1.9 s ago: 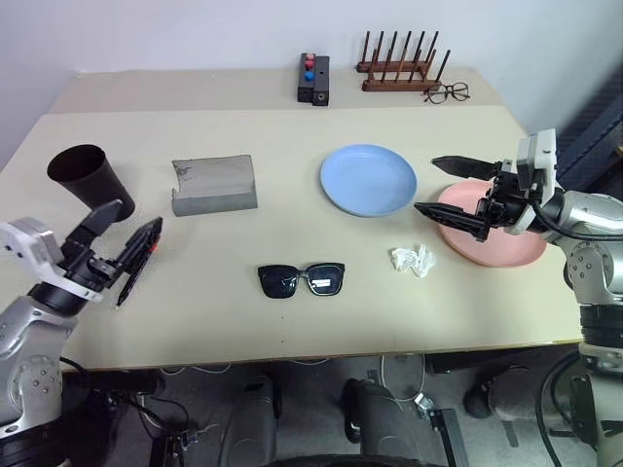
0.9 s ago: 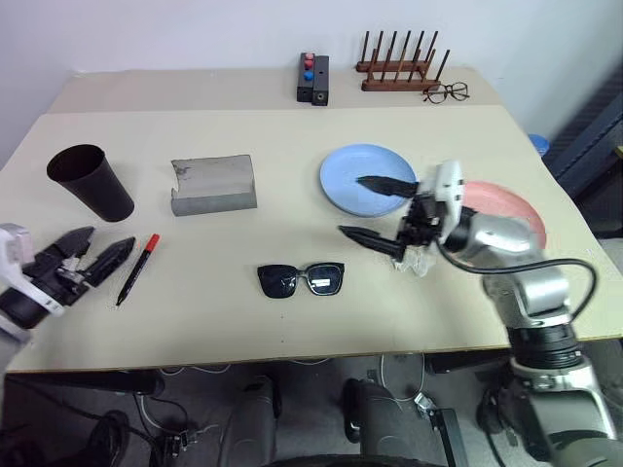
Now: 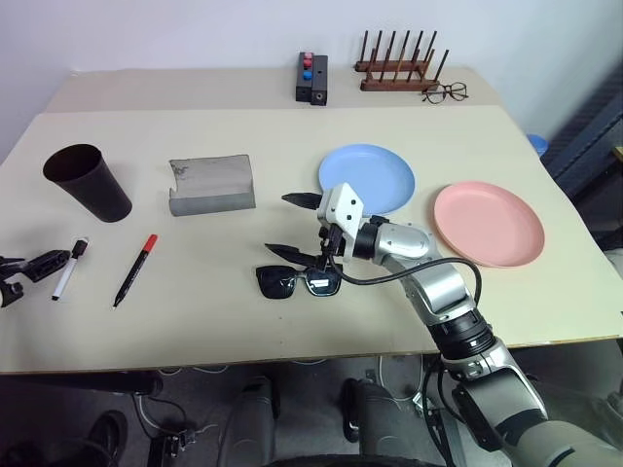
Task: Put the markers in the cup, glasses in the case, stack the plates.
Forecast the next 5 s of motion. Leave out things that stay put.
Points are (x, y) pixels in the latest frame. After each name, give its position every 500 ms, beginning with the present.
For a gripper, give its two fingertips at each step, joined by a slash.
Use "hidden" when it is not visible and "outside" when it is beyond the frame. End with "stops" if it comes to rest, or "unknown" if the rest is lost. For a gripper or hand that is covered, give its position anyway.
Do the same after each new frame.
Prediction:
white marker with black cap: (69, 270) (69, 270) (73, 270) (66, 264) (30, 190) (11, 129) (49, 147) (95, 176) hidden (105, 183) (105, 183)
left gripper: (25, 260)/(71, 253) (79, 262)/(92, 261) (81, 271)/(86, 272) (66, 270)/(70, 271) (37, 200)/(43, 201) outside (47, 137)/(69, 137) (36, 128)/(78, 128) (92, 151)/(133, 155) (136, 213)/(157, 212) (151, 248)/(160, 248)
right gripper: (281, 197)/(264, 244) (289, 189)/(269, 234) (293, 188)/(273, 234) (294, 188)/(274, 234) (289, 185)/(270, 231) (292, 176)/(272, 224) stops

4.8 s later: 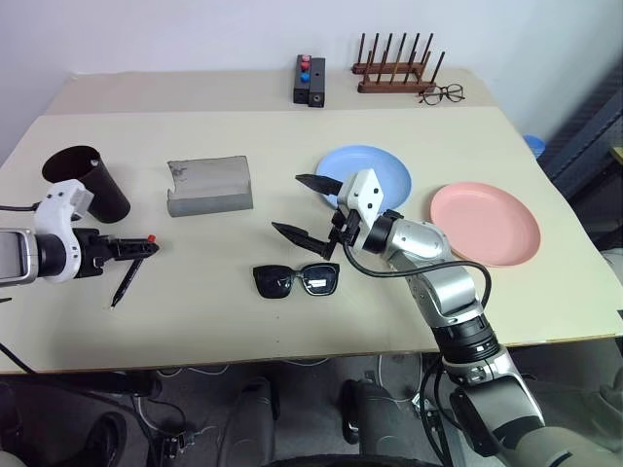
black marker with red cap: (136, 270) (136, 270) (140, 267) (159, 253) (165, 167) (85, 92) (66, 123) (76, 170) (106, 175) stops
left gripper: (150, 249)/(160, 248) (153, 247)/(161, 247) (159, 243)/(164, 243) (172, 229)/(176, 228) (167, 139)/(173, 141) (72, 58)/(79, 60) (29, 73)/(47, 74) (14, 99)/(49, 101) (66, 95)/(117, 108) (205, 163)/(227, 191) (223, 197)/(234, 210)
right gripper: (295, 177)/(271, 223) (298, 180)/(274, 226) (301, 188)/(279, 234) (303, 215)/(289, 263) (310, 197)/(293, 241) (317, 172)/(298, 211) (318, 167)/(299, 207) (318, 169)/(298, 209) (322, 171)/(301, 210) (341, 173)/(317, 209) (349, 174)/(323, 208)

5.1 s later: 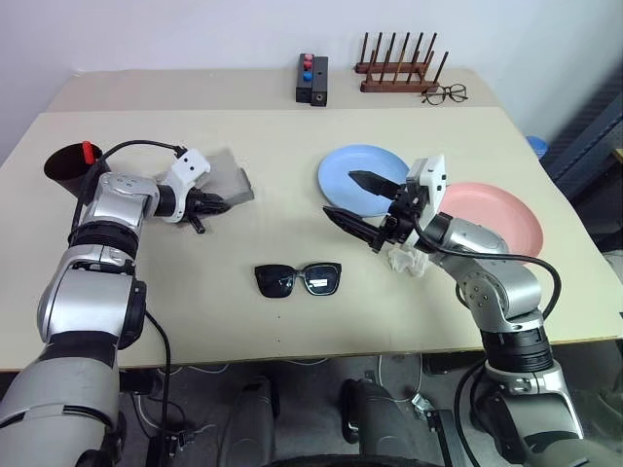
gray glasses case: (207, 186) (217, 186) (195, 230) (180, 267) (185, 267) (198, 256) (209, 256) stops
black sunglasses: (300, 279) (300, 279) (300, 279) (300, 279) (300, 279) (300, 279) (300, 279) (300, 279) (306, 278) (311, 277) (316, 276)
left gripper: (225, 200)/(231, 206) (237, 201)/(242, 206) (207, 251)/(213, 258) (189, 291)/(194, 300) (193, 293)/(198, 301) (204, 281)/(209, 289) (223, 262)/(215, 294) (229, 214)/(224, 258) (280, 226)/(274, 267) (321, 251)/(313, 284) (327, 267)/(324, 284)
right gripper: (349, 173)/(322, 207) (343, 173)/(317, 208) (343, 173)/(319, 208) (344, 172)/(319, 208) (344, 172)/(319, 208) (344, 172)/(319, 207) (344, 171)/(319, 206) (345, 176)/(323, 215) (383, 200)/(365, 243) (414, 215)/(397, 259) (418, 208)/(396, 250)

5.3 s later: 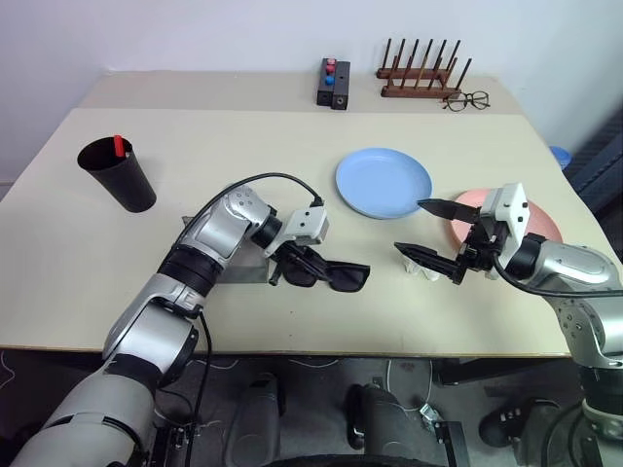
black sunglasses: (325, 273) (287, 262) (232, 254) (204, 252) (211, 256) stops
left gripper: (330, 271)/(332, 279) (294, 259)/(297, 267) (241, 250)/(244, 257) (214, 246)/(216, 254) (223, 248)/(223, 260) (232, 240)/(224, 275) (216, 216)/(208, 256) (201, 218)/(194, 265) (184, 263)/(186, 267) (169, 270)/(172, 274) (169, 265)/(172, 269)
right gripper: (417, 202)/(393, 243) (410, 199)/(388, 241) (404, 197)/(384, 239) (401, 198)/(381, 240) (402, 199)/(383, 241) (404, 199)/(385, 241) (404, 199)/(385, 241) (401, 197)/(382, 239) (395, 199)/(377, 241) stops

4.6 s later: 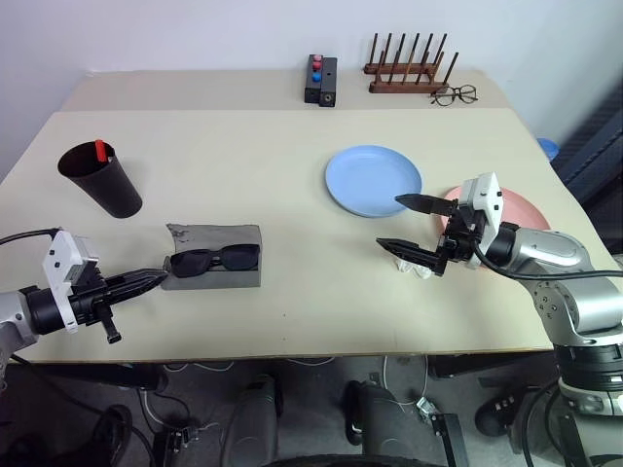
left gripper: (165, 270)/(168, 274) (170, 264)/(173, 268) (174, 257)/(177, 261) (181, 262)/(184, 265) (188, 264)/(191, 268) (193, 261)/(196, 264) (197, 276)/(200, 279) (194, 267)/(197, 270) (192, 239)/(196, 243) (193, 236)/(196, 240) (196, 252)/(199, 255)
right gripper: (394, 197)/(376, 239) (393, 199)/(374, 240) (392, 200)/(373, 241) (391, 200)/(372, 241) (391, 200)/(371, 241) (376, 207)/(356, 249) (355, 212)/(336, 257) (353, 210)/(334, 255) (353, 207)/(334, 253) stops

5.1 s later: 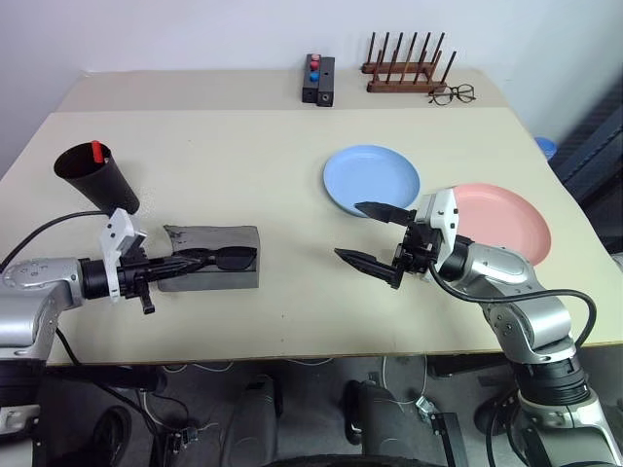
gray glasses case: (211, 258) (211, 258) (211, 258) (211, 258) (211, 258) (209, 272) (207, 281) stops
pink plate: (492, 225) (492, 225) (492, 225) (492, 225) (492, 225) (492, 225) (492, 225) (492, 225) (494, 225) (505, 223) (470, 154)
left gripper: (201, 259)/(204, 262) (194, 256)/(197, 259) (189, 226)/(193, 229) (195, 193)/(199, 196) (216, 209)/(220, 212) (211, 246)/(215, 249) (213, 224)/(219, 232) (229, 167)/(238, 190) (246, 185)/(253, 220) (244, 197)/(250, 234) (239, 168)/(256, 209)
right gripper: (354, 204)/(334, 249) (354, 204)/(334, 249) (354, 203)/(334, 248) (355, 202)/(334, 247) (355, 202)/(335, 246) (356, 202)/(335, 246) (369, 195)/(346, 236) (423, 193)/(393, 225) (476, 214)/(445, 236) (477, 232)/(463, 241) (448, 167)/(439, 171)

